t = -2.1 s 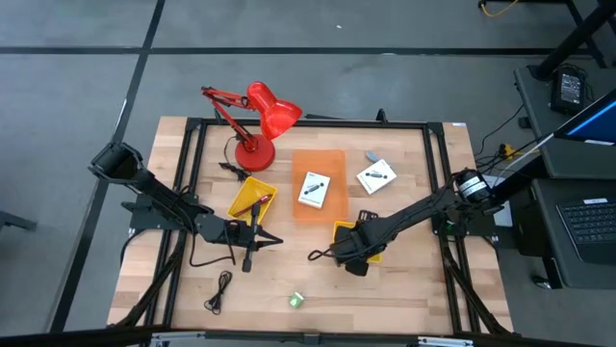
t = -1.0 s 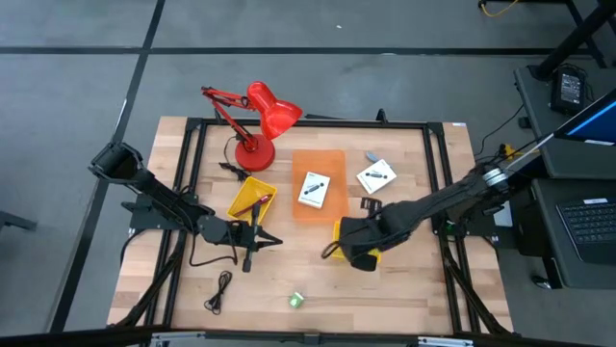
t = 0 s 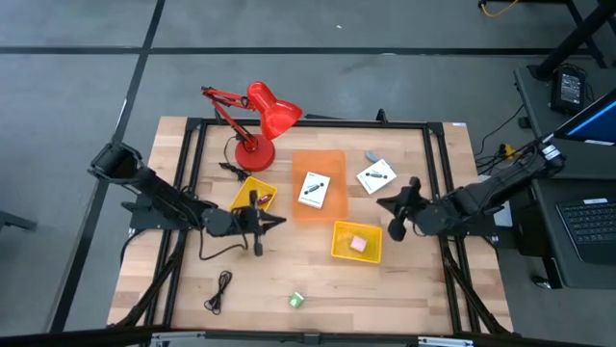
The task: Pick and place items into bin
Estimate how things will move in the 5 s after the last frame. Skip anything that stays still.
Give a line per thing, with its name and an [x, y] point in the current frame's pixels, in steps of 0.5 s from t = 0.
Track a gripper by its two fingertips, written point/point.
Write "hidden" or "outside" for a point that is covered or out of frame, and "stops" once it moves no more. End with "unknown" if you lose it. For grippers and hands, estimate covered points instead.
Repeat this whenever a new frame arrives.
robot's left gripper: [286, 220]/[286, 220] [290, 207]/[290, 207] [291, 204]/[291, 204] [290, 202]/[290, 202] [289, 210]/[289, 210] [288, 217]/[288, 217] stops
robot's right gripper: [378, 202]/[378, 202] [382, 191]/[382, 191] [383, 188]/[383, 188] [384, 190]/[384, 190] [390, 203]/[390, 203] [391, 199]/[392, 199] [388, 195]/[395, 197] [385, 187]/[391, 189] [383, 183]/[390, 186] stops

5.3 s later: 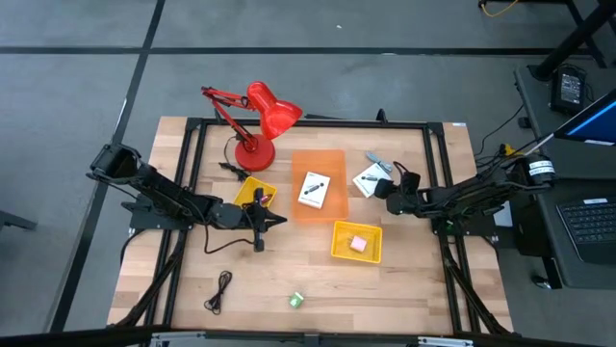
robot's left gripper: [287, 220]/[287, 220] [287, 220]/[287, 220] [289, 219]/[289, 219] [291, 220]/[291, 220] [293, 213]/[293, 213] [294, 206]/[294, 206] [294, 206]/[294, 206] [300, 207]/[300, 207] [313, 201]/[313, 201] [320, 196]/[320, 196] [328, 206]/[327, 206]
robot's right gripper: [380, 182]/[387, 184] [378, 180]/[386, 181] [377, 176]/[385, 174] [374, 183]/[382, 179] [372, 182]/[379, 177] [371, 173]/[378, 166] [374, 178]/[382, 171] [382, 181]/[386, 177] [384, 180]/[384, 180] [378, 184]/[378, 184] [376, 187]/[376, 187]

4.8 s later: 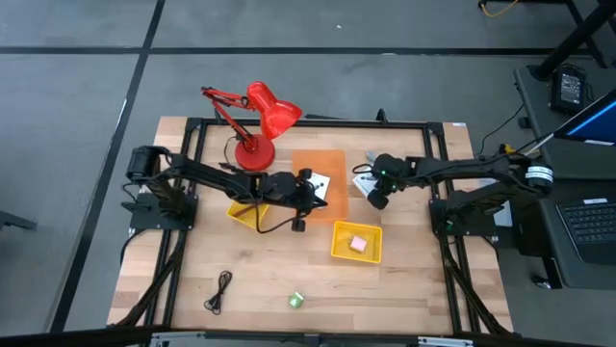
robot's left gripper: [327, 204]/[327, 204] [328, 206]/[328, 206] [328, 205]/[328, 205] [328, 205]/[328, 205] [328, 205]/[328, 205] [328, 204]/[328, 205] [335, 179]/[336, 180] [338, 180]/[339, 184] [351, 176]/[352, 181] [351, 171]/[354, 179] [355, 173]/[358, 181]

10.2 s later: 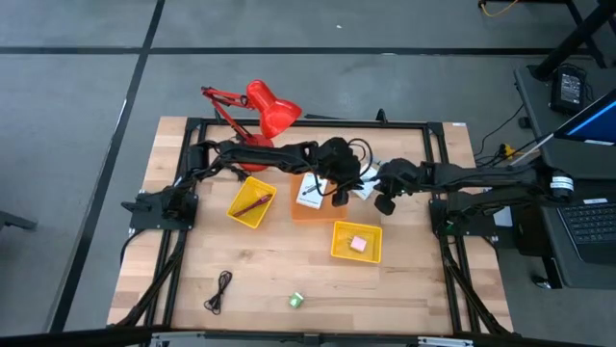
white product box: [368, 180] [365, 182] [366, 182] [366, 183] [366, 186] [365, 202] [365, 220] [363, 235] [362, 236] [357, 239] [347, 241]
yellow basket: [356, 242] [356, 242] [356, 242] [356, 242] [356, 242] [356, 242] [355, 254] [353, 267] [353, 268] [351, 272] [349, 276]
pink block: [358, 244] [358, 244] [358, 244] [358, 244] [358, 244] [358, 244] [357, 252] [355, 265] [355, 266] [354, 270] [351, 273]
robot's left gripper: [363, 185]/[363, 188] [367, 201]/[367, 201] [350, 202]/[350, 202] [333, 209]/[332, 209] [322, 215]/[322, 215] [321, 217]/[321, 217] [321, 217]/[321, 217] [321, 217]/[321, 217] [321, 217]/[321, 217] [321, 217]/[321, 217] [320, 224]/[320, 224]
robot's right gripper: [374, 187]/[374, 187] [368, 186]/[368, 186] [369, 178]/[369, 178] [368, 180]/[368, 180] [371, 188]/[371, 188] [368, 205]/[368, 205] [370, 225]/[370, 225] [365, 237]/[365, 237] [361, 237]/[361, 237] [361, 230]/[361, 230] [346, 234]/[346, 234]

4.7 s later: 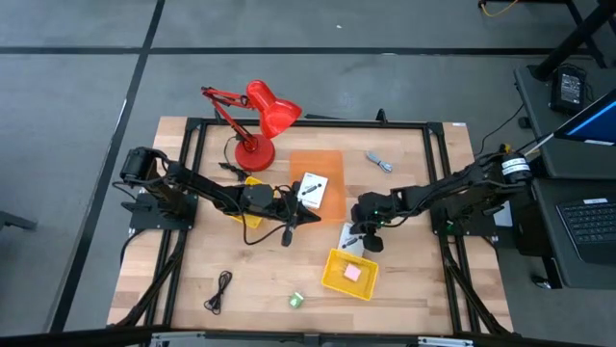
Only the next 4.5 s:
white product box: [352, 241] [342, 240] stops
robot's left gripper: [321, 219]/[320, 220] [319, 228]/[319, 228] [318, 230]/[318, 231] [313, 232]/[313, 232] [311, 231]/[312, 236] [317, 244]/[319, 250] [316, 245]/[318, 251] [315, 243]/[318, 249] [318, 240]/[322, 245] [325, 239]/[329, 244]
robot's right gripper: [353, 234]/[353, 234] [338, 234]/[338, 234] [335, 230]/[335, 230] [344, 231]/[344, 231] [348, 231]/[348, 231] [352, 239]/[352, 239] stops

